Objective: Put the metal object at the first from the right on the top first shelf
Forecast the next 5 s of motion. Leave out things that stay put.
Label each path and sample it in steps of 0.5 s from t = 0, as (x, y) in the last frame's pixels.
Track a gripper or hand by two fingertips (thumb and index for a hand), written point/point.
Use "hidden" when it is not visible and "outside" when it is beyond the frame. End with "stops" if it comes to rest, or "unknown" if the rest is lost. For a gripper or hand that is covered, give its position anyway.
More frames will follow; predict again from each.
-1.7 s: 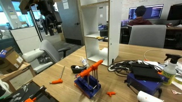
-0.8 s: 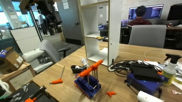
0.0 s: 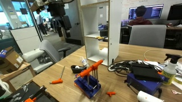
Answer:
large orange T-handle hex key: (87, 75) (87, 75) (87, 75) (87, 75) (87, 75) (87, 75) (87, 76) (86, 76) (86, 75) (87, 67) (88, 41)
blue stand with orange hex keys: (88, 83) (88, 83) (88, 83) (88, 83) (88, 83) (88, 83) (88, 83) (88, 84) (89, 85) (90, 86) (90, 87)
gripper: (68, 37)/(61, 37) (74, 46)/(67, 44) (80, 55)/(72, 52) (85, 64)/(77, 60) (90, 72)/(82, 67) (90, 75)/(83, 70) (89, 76)/(86, 74) (88, 76)/(86, 74) (89, 75)/(86, 74) (90, 65)/(87, 64) (92, 45)/(89, 45)

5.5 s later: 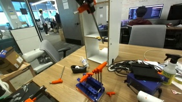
large orange T-handle hex key: (89, 17) (92, 0) hidden hidden hidden hidden hidden (92, 0) (92, 1) (93, 2) (94, 2)
human hand: outside outside outside outside outside (3, 8)/(7, 7) (14, 14)/(19, 12) (14, 13)/(19, 12) (12, 12)/(17, 11) (7, 11)/(13, 9) (1, 12)/(2, 10)
gripper: (94, 13)/(91, 14) outside outside outside outside outside outside outside outside outside outside

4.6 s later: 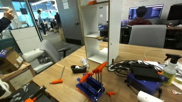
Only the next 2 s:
human hand: (5, 10)/(11, 9) (0, 12)/(1, 10) outside outside outside

